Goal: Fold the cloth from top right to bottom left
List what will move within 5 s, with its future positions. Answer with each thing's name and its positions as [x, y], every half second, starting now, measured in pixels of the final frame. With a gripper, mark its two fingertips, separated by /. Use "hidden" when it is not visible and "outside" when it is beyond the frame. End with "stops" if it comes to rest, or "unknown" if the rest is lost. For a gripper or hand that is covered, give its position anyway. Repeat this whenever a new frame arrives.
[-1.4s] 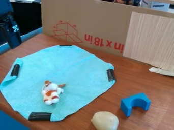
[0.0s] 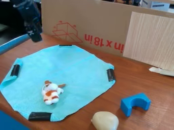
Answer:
turquoise cloth with black taped corners: [56, 80] [56, 80] [56, 80] [56, 80] [56, 80] [56, 80] [57, 78] [57, 77] [57, 75] [55, 80] [53, 84]
white and brown plush toy: [52, 93] [52, 93] [52, 93] [52, 93] [52, 93] [52, 92] [53, 90] stops
black robot gripper: [37, 41]/[39, 34] [45, 41]/[47, 33] [53, 44]/[55, 36] [62, 46]/[63, 38] [65, 50]/[66, 42] [67, 52]/[68, 46] [68, 50]/[69, 48] [64, 50]/[65, 48] [57, 48]/[59, 46] [51, 58]/[53, 56] [45, 67]/[48, 62]

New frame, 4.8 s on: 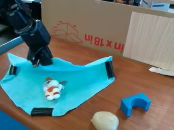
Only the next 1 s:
turquoise cloth with black taped corners: [54, 83] [52, 85] [51, 87]
black robot gripper: [47, 65]/[49, 62] [42, 71]/[46, 63] [38, 78]/[43, 63]

